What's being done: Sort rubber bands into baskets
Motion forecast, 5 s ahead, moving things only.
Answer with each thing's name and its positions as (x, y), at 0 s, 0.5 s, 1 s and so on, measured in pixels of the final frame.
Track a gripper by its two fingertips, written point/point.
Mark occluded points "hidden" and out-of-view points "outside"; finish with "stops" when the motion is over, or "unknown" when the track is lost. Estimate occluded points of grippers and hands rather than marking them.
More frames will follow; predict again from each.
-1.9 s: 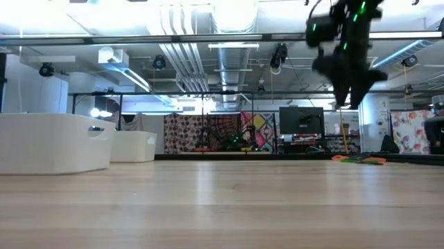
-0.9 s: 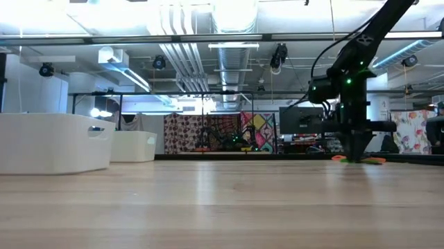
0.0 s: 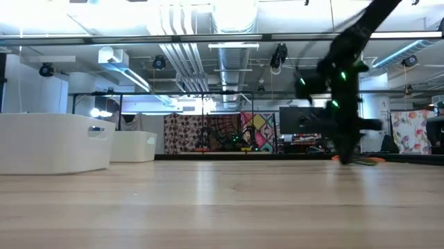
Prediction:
black rubber band: (357, 162) (291, 163) (232, 163) (228, 177) (228, 177) (228, 177) (228, 177) (192, 151) (156, 124) (119, 98) hidden
dark purple rubber band: (352, 160) (286, 163) (253, 170) stops
robot's left gripper: outside outside (170, 14)/(173, 8) (192, 55)/(195, 49) (218, 114)/(219, 106) (220, 163)/(211, 167) (226, 176)/(219, 178) (219, 206)/(218, 207) (210, 170)/(210, 170) (114, 77)/(113, 77) outside
robot's right gripper: (341, 169)/(341, 169) (259, 149)/(259, 149) (205, 131)/(201, 133) (276, 108)/(264, 108) (301, 89)/(295, 95) (314, 66)/(311, 78) (308, 65)/(309, 79) (313, 62)/(315, 79) (331, 56)/(329, 75) (378, 26)/(363, 55) (391, 16)/(370, 47)

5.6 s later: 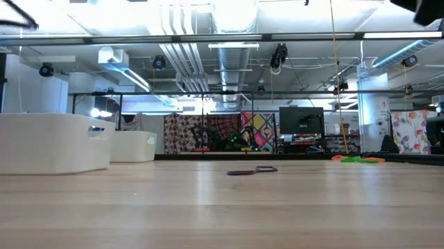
dark purple rubber band: (253, 170) (253, 170) (253, 170) (253, 170) (253, 170) (241, 170) hidden hidden hidden hidden hidden
robot's left gripper: outside (22, 61)/(12, 38) (211, 96)/(223, 83) (240, 142)/(254, 140) (242, 181)/(252, 184) (243, 178)/(243, 178) (163, 60)/(163, 60) outside outside outside (103, 7)/outside
robot's right gripper: outside/(437, 20) outside outside outside/(343, 0) outside/(348, 2) outside/(356, 4) (370, 19)/(371, 39) (379, 48)/(376, 64) (408, 73)/(408, 88) outside outside

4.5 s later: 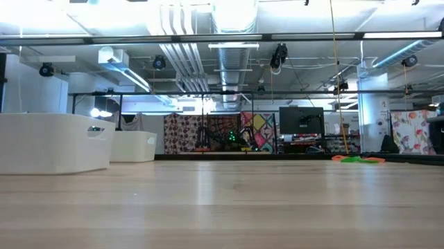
orange rubber band: hidden hidden hidden hidden (297, 131) (261, 134) (239, 161) (233, 163) (233, 163) (234, 163) (229, 155)
orange rubber band: hidden hidden hidden hidden (308, 141) (271, 140) (243, 165) (240, 166) (240, 166) (240, 166) (230, 166)
orange rubber band: hidden hidden hidden hidden (305, 137) (268, 137) (244, 163) (243, 164) (243, 164) (243, 164) (239, 159)
orange rubber band: hidden hidden hidden hidden (308, 140) (271, 140) (244, 164) (243, 165) (243, 165) (243, 165) (239, 160)
robot's left gripper: outside (103, 7)/outside (117, 13)/outside (127, 15)/outside (134, 2)/outside (126, 8)/outside (152, 57)/(149, 45) (198, 103)/(197, 95) (214, 154)/(210, 157) (222, 159)/(219, 163) (221, 166)/(221, 166)
robot's right gripper: outside outside outside outside (422, 142)/(422, 143) (244, 130)/(245, 131) (236, 125)/(244, 129) (244, 53)/(254, 63) (259, 9)/(270, 28) (273, 28)/(284, 43) (275, 28)/(287, 43)

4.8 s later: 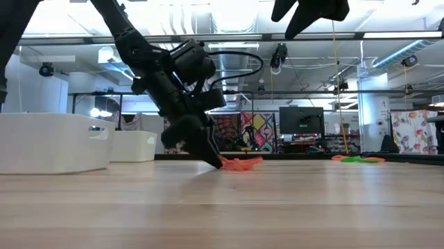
orange rubber band: (234, 163) (222, 142) (209, 120) (203, 85) (113, 98) hidden hidden hidden hidden hidden hidden
orange rubber band: (240, 166) (215, 167) (190, 168) (185, 166) stops
orange rubber band: (243, 164) (233, 152) (223, 141) (201, 162) (196, 167) stops
orange rubber band: (243, 165) (234, 154) (225, 143) (203, 164) (198, 170) stops
robot's left gripper: (222, 165)/(221, 167) (206, 138)/(206, 138) (196, 79)/(196, 79) (201, 84)/(201, 84) (122, 95)/(122, 95) (41, 133)/(41, 133) (58, 122)/(58, 119) (69, 107)/(68, 97) (166, 110)/(167, 103) (195, 143)/(198, 144) (190, 177)/(191, 177)
robot's right gripper: (275, 29)/(286, 44) (280, 21)/(291, 38) (271, 27)/(282, 44) (249, 42)/(260, 55) (235, 108)/(246, 109) (203, 117)/(211, 117) (212, 145)/(217, 146) (217, 125)/(223, 127) (217, 55)/(224, 66) outside/(256, 22) outside/(262, 16)

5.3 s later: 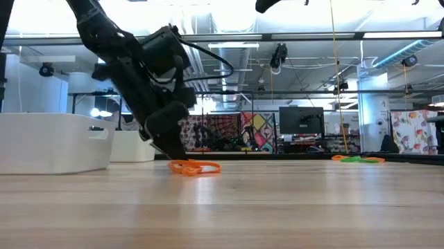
orange rubber band: (185, 165) (105, 98) hidden hidden hidden hidden hidden hidden hidden hidden hidden
orange rubber band: (196, 167) (195, 168) (195, 168) (195, 168) (195, 168) (195, 168) (196, 167) (210, 140) (213, 124) (203, 147) (210, 138)
orange rubber band: (198, 170) (198, 170) (198, 170) (198, 170) (198, 170) (198, 170) (198, 170) (206, 153) (205, 143) (189, 165) (200, 158)
robot's left gripper: (189, 167)/(189, 167) (119, 98)/(119, 98) (79, 129)/(79, 129) (69, 136)/(72, 136) (169, 36)/(170, 22) (170, 128)/(173, 123) (173, 172)/(176, 172) (195, 141)/(196, 141) (212, 82)/(212, 82) (193, 150)/(193, 150) (210, 161)/(210, 161)
robot's right gripper: outside/(258, 17) (232, 8)/(241, 26) outside/(216, 15) outside/(235, 16) outside/(277, 14) outside/(294, 3) outside/(294, 3) outside/(294, 5) outside/(292, 3) outside/(281, 6) outside/(259, 16)

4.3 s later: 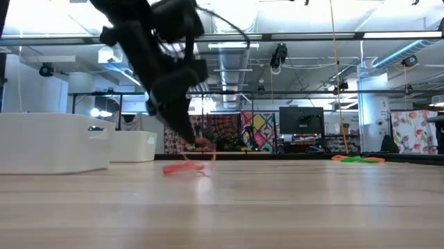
orange rubber band: (200, 150) (207, 141) (215, 132) (169, 119) (89, 104) (40, 95) hidden hidden hidden hidden hidden
orange rubber band: (185, 168) (196, 161) (207, 153) (213, 156) (215, 165) (217, 171) (217, 171) (217, 171) (217, 171) (215, 171) (206, 170)
robot's left gripper: (195, 142)/(195, 142) (191, 171)/(191, 171) (224, 135)/(224, 135) (198, 109)/(198, 109) (105, 76)/(105, 76) (21, 122)/(21, 122) (10, 142)/(10, 144) (119, 87)/(121, 81) (189, 97)/(184, 89) (212, 162)/(206, 164) (204, 183)/(201, 185)
robot's right gripper: outside/(290, 4) outside/(262, 16) outside/(259, 16) (263, 8)/(270, 29) (257, 23)/(264, 38) (247, 33)/(255, 45) (248, 28)/(256, 43) (251, 23)/(259, 41) outside outside outside

